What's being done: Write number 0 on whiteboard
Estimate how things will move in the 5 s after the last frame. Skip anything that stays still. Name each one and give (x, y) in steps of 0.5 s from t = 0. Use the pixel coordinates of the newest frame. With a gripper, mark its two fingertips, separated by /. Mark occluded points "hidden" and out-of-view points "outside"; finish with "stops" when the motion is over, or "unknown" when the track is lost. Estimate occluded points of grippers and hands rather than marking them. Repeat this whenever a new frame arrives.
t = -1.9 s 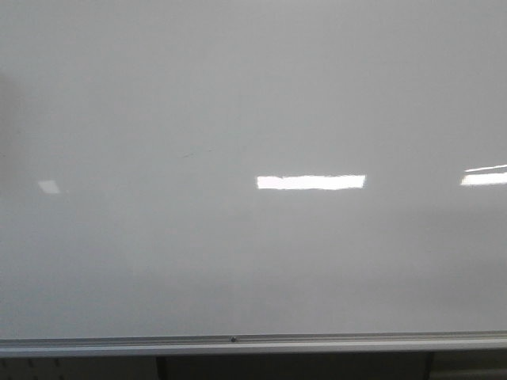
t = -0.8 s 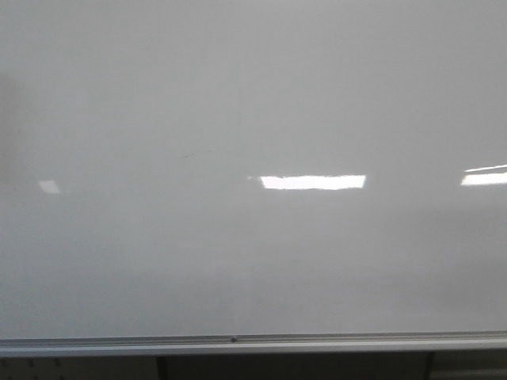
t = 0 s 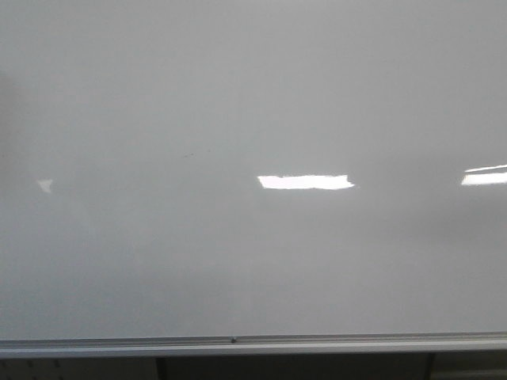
tape-wrapped whiteboard marker: hidden hidden hidden hidden hidden hidden hidden (2, 116) (119, 201) (165, 236) (163, 238)
robot's left gripper: outside outside outside outside outside outside outside outside (109, 277)/(112, 284) (134, 324)/(133, 335) (129, 330)/(127, 342)
robot's right gripper: outside outside outside outside outside outside outside outside outside (501, 27)/outside (310, 21)/(340, 99)

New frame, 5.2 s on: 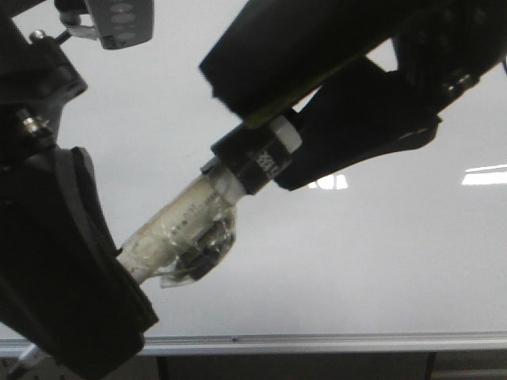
tape-wrapped whiteboard marker: (163, 238) (164, 238) (173, 247) (185, 260) (294, 153) (403, 46) (422, 4) (384, 3) (382, 4) (389, 17) (402, 10)
robot's left gripper: (129, 331)/(127, 343) (130, 329)/(129, 341) (132, 325)/(130, 340) (156, 274)/(165, 332) (158, 279)/(166, 318) (159, 299)/(159, 300) (159, 300)/(159, 300) (159, 300)/(159, 300) (161, 296)/(161, 296) stops
robot's right gripper: (262, 68)/(300, 135) (221, 128)/(240, 149) (220, 128)/(238, 150) (225, 132)/(242, 157) (402, 144)/(417, 149) outside outside outside outside outside outside

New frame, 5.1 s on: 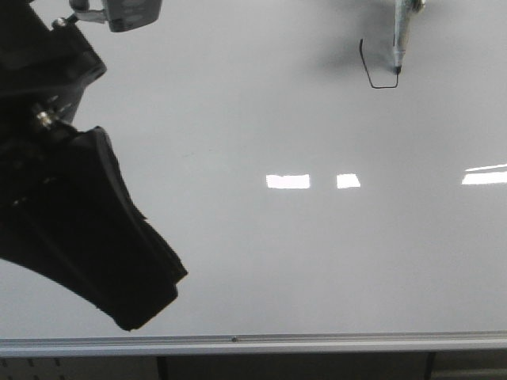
tape-wrapped whiteboard marker: (404, 8) (377, 3) (323, 2) (340, 3) (392, 115) (333, 85) (326, 67) (247, 81) (141, 105) (72, 120) hidden
robot's left gripper: (161, 296)/(161, 296) (161, 296)/(161, 296) (161, 296)/(161, 296) (162, 291)/(163, 298) (226, 232)/(248, 262) (284, 175)/(320, 164) (322, 118)/(338, 108) (321, 116)/(332, 109) (201, 191)/(208, 192) outside outside
robot's right gripper: outside outside outside outside outside/(412, 15) outside outside outside outside outside outside

